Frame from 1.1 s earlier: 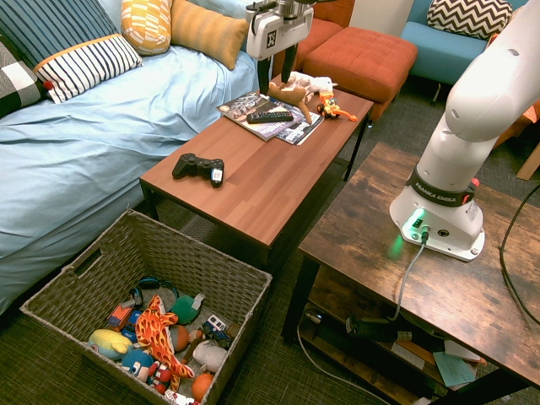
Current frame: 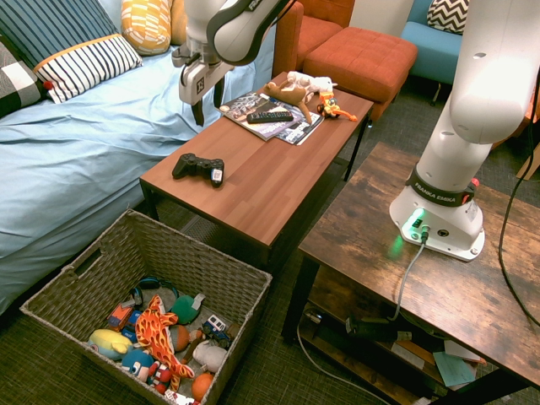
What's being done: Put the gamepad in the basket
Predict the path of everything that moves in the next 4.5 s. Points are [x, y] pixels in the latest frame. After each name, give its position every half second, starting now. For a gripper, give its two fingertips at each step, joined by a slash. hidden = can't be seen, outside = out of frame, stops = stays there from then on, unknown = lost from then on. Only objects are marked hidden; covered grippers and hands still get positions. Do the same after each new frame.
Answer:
black gamepad: [199, 169] [199, 169] [199, 169] [199, 169] [199, 169] [196, 165] [191, 159] [149, 199] [136, 241] [139, 270]
gripper: [216, 106]/[201, 123] [206, 131]/[193, 148] [202, 139]/[190, 157] [199, 151]/[188, 168] [201, 158]/[190, 174] [201, 160]/[190, 175] [195, 157]/[187, 167] [144, 181]/[135, 196] [139, 235]/[131, 252] [136, 259]/[127, 275]

